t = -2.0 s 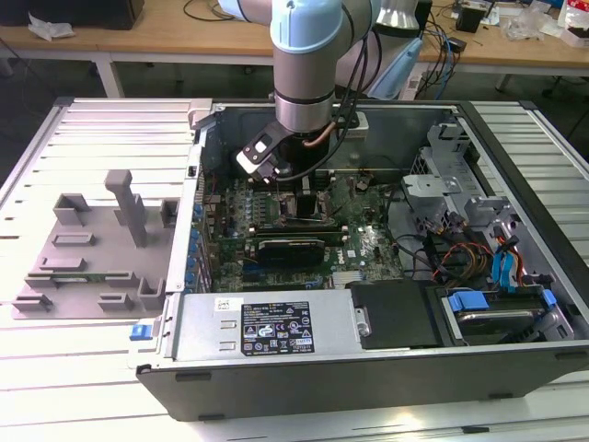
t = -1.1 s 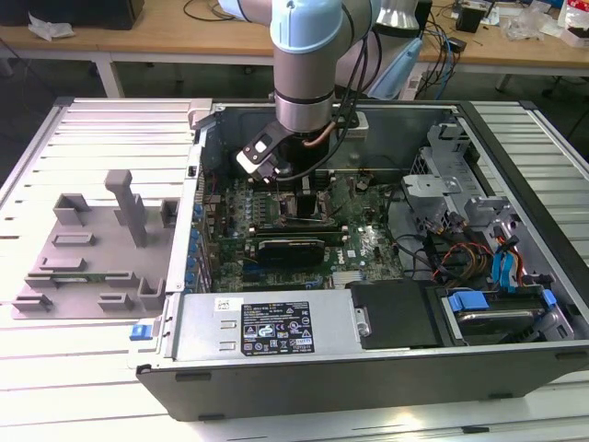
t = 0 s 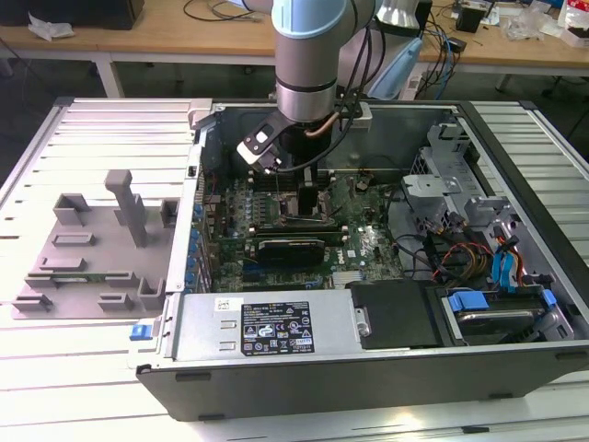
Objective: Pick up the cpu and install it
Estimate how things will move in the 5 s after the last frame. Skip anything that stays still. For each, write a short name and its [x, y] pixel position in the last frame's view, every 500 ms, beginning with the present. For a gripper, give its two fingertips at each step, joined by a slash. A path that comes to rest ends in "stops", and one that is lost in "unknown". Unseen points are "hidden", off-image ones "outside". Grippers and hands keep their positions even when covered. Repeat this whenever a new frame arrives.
gripper: [305, 214]/[302, 192] [305, 213]/[303, 195] [304, 208]/[303, 200] [304, 204]/[304, 204] [303, 207]/[303, 207] [303, 207]/[303, 207] [304, 203]/[304, 203] [304, 199]/[304, 199] [305, 194]/[305, 194] stops

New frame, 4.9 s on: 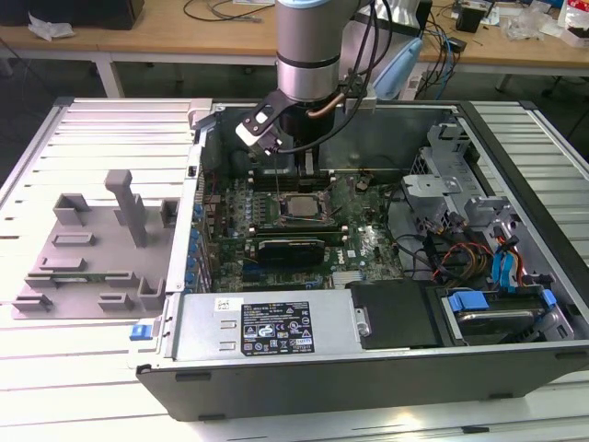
gripper: [305, 192]/[305, 192] [305, 192]/[305, 192] [305, 192]/[305, 192] [306, 187]/[305, 187] [306, 182]/[306, 182] [306, 181]/[306, 180] [311, 180]/[311, 180] [321, 180]/[321, 180] [335, 180]/[335, 180] [347, 180]/[347, 179] [360, 179]/[360, 179]

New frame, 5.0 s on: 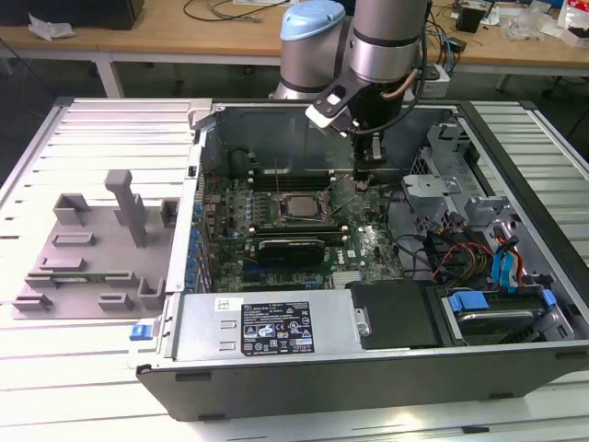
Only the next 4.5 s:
metal CPU socket cover frame: [340, 194] [340, 194] [340, 194] [340, 194] [339, 194] [339, 194] [339, 194] [333, 194] [319, 196] [306, 197]
gripper: [360, 179]/[360, 179] [365, 180]/[365, 180] [364, 187]/[364, 186] [363, 189]/[363, 189] [361, 189]/[361, 189] [359, 188]/[359, 188] [358, 188]/[358, 188] [354, 188]/[354, 187] [343, 186]/[343, 185] [328, 183]/[328, 183]

